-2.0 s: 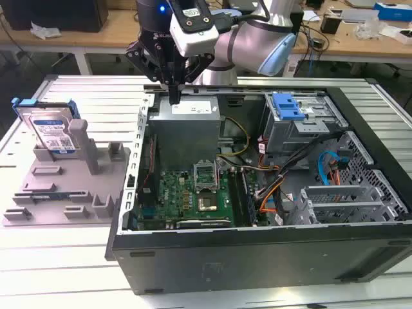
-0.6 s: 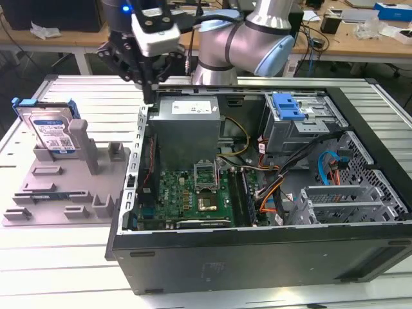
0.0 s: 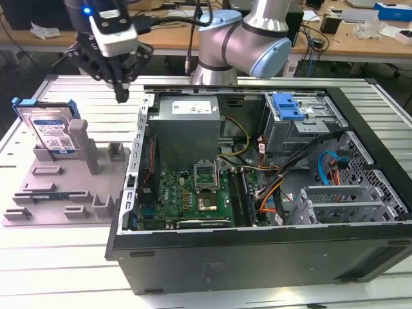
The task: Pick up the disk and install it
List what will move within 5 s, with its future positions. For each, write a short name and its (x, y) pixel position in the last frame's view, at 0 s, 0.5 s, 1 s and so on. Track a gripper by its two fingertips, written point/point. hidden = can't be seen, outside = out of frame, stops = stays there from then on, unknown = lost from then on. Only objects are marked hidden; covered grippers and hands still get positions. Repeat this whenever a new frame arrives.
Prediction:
gripper: (121, 103)/(120, 103) (100, 103)/(100, 102) (77, 102)/(77, 102) (58, 101)/(57, 101) (44, 101)/(44, 101) (44, 100)/(44, 100) (44, 100)/(44, 100) (44, 100)/(43, 100) (41, 100)/(41, 100) stops

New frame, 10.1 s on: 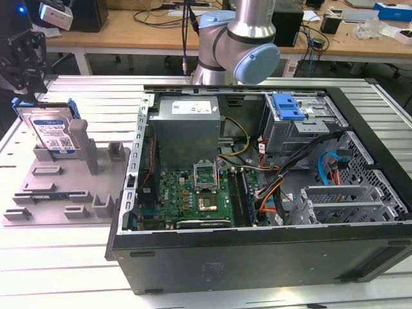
gripper: (38, 98)/(29, 108) (38, 97)/(28, 109) (38, 97)/(28, 109) (38, 97)/(28, 109) (38, 97)/(28, 109) (36, 96)/(27, 108) (31, 95)/(22, 106) (29, 95)/(20, 107) (30, 98)/(21, 109) stops

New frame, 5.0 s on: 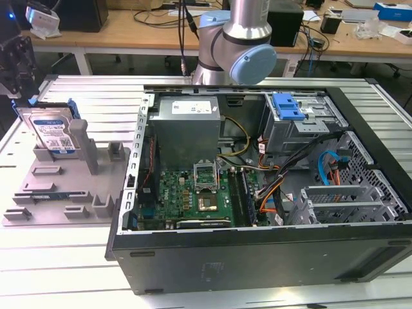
gripper: (31, 100)/(23, 112) (31, 101)/(23, 113) (32, 103)/(24, 114) (33, 104)/(25, 116) (33, 105)/(26, 117) (34, 106)/(26, 118) (35, 107)/(27, 119) (36, 109)/(28, 121) (36, 111)/(29, 122) stops

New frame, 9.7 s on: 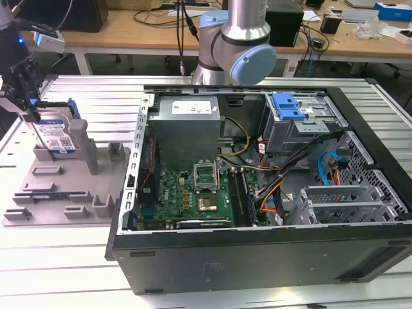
hard disk in blue caddy: (53, 129) (53, 129) (53, 128) (53, 126) (52, 125) (51, 123) (49, 119) (46, 113) (43, 106) (39, 97) (34, 86)
gripper: (38, 117)/(32, 126) (37, 118)/(32, 126) (37, 118)/(32, 126) (37, 118)/(32, 126) (36, 116)/(31, 124) (35, 113)/(29, 121) (32, 108)/(26, 116) (28, 101)/(22, 109) (24, 94)/(18, 102) (19, 86)/(13, 94) (15, 77)/(8, 85)

